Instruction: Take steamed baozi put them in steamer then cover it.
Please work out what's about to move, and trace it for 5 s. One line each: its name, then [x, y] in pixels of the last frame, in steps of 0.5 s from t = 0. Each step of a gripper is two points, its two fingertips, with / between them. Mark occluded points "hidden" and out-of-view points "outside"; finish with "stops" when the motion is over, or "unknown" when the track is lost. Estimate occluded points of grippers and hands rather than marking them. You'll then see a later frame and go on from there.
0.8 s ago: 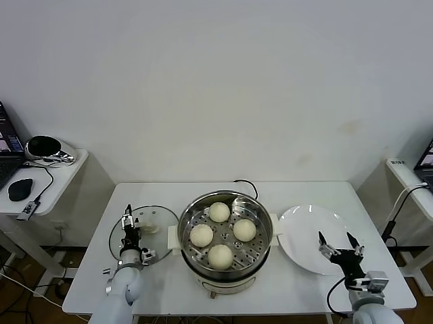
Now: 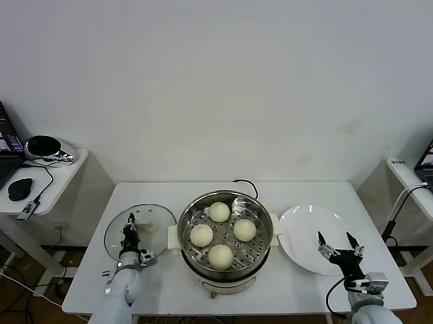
glass lid with cream handle: [141, 234] [125, 231] [109, 229] [106, 220] [136, 219] [175, 222] [205, 226] [226, 228] stops
robot's left gripper: [133, 211]/[135, 213] [128, 210]/[129, 212] [100, 205]/[101, 207] [87, 193]/[89, 195] [114, 190]/[115, 192] [156, 192]/[158, 194] [191, 195]/[192, 197] [213, 196]/[214, 198] [219, 196]/[219, 198] [219, 200]/[220, 202] [220, 202]/[220, 204]
robot's right gripper: [346, 232]/[320, 231] [348, 232]/[321, 229] [359, 234]/[331, 229] [364, 234]/[335, 229] [361, 230]/[332, 225] [359, 230]/[331, 224] [358, 232]/[331, 225] [356, 233]/[329, 226] stops

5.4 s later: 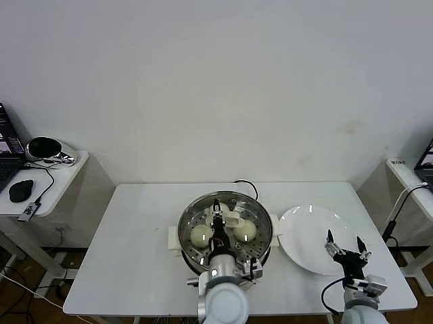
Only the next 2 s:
robot's left gripper: [219, 202]/[219, 206] [222, 201]/[227, 217] [219, 200]/[228, 222] [181, 194]/[201, 215] [140, 203]/[171, 215]
robot's right gripper: [356, 236]/[330, 229] [357, 236]/[330, 229] [356, 237]/[329, 230] [353, 237]/[326, 231] [346, 247]/[318, 245]

